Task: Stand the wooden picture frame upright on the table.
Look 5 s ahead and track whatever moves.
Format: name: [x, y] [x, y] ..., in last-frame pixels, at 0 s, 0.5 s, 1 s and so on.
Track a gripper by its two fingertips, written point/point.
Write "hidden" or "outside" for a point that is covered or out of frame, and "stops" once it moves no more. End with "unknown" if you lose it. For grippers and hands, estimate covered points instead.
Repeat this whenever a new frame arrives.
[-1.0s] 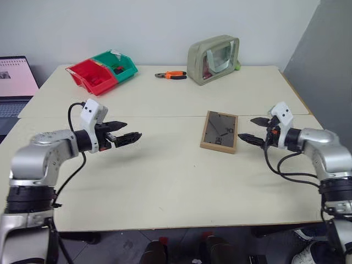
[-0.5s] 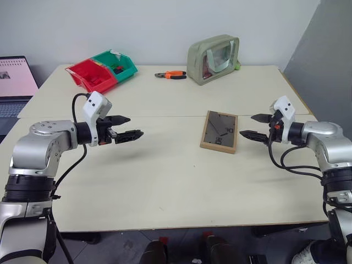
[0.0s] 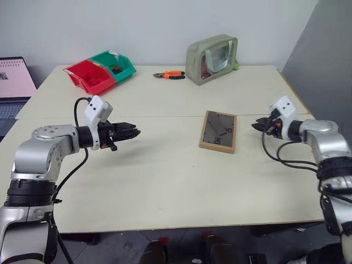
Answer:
wooden picture frame: [219, 132] [218, 132] [207, 130] [194, 130] [184, 136] [172, 148] [161, 160] [157, 163] [160, 162] [163, 161] [157, 160]
left gripper: [141, 131]/[136, 126] [168, 135]/[166, 133] [191, 136]/[189, 134] [179, 136]/[177, 134] [161, 137]/[160, 135] [152, 150]/[151, 148] [143, 163]/[142, 161] [133, 169]/[131, 167] [128, 174]/[125, 173] [145, 168]/[143, 169] [161, 168]/[155, 171]
right gripper: [251, 125]/[256, 120] [235, 124]/[236, 122] [221, 126]/[222, 124] [210, 129]/[212, 127] [201, 136]/[202, 134] [191, 148]/[192, 146] [180, 160]/[181, 158] [180, 161]/[181, 160] [194, 148]/[196, 147] [183, 158]/[185, 156] [177, 163]/[178, 161]

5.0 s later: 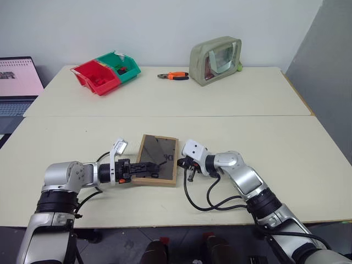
wooden picture frame: [157, 160] [160, 162] [168, 140] [172, 123] [173, 121] [176, 124] [183, 135] [188, 148] [191, 148] [193, 136] [180, 123]
left gripper: [161, 168]/[155, 171] [165, 172]/[161, 174] [171, 153]/[166, 156] [175, 141]/[170, 143] [175, 140]/[170, 142] [177, 142]/[172, 144] [184, 148]/[176, 150] [188, 157]/[180, 160] [191, 160]/[184, 162] [171, 135]/[167, 142] [156, 140]/[144, 144]
right gripper: [177, 163]/[178, 161] [179, 160]/[180, 158] [190, 116]/[192, 111] [180, 121]/[187, 108] [176, 133]/[185, 114] [188, 131]/[190, 122] [206, 111]/[200, 130] [200, 118]/[202, 137] [200, 124]/[204, 136] [206, 116]/[208, 129] [190, 122]/[192, 128]

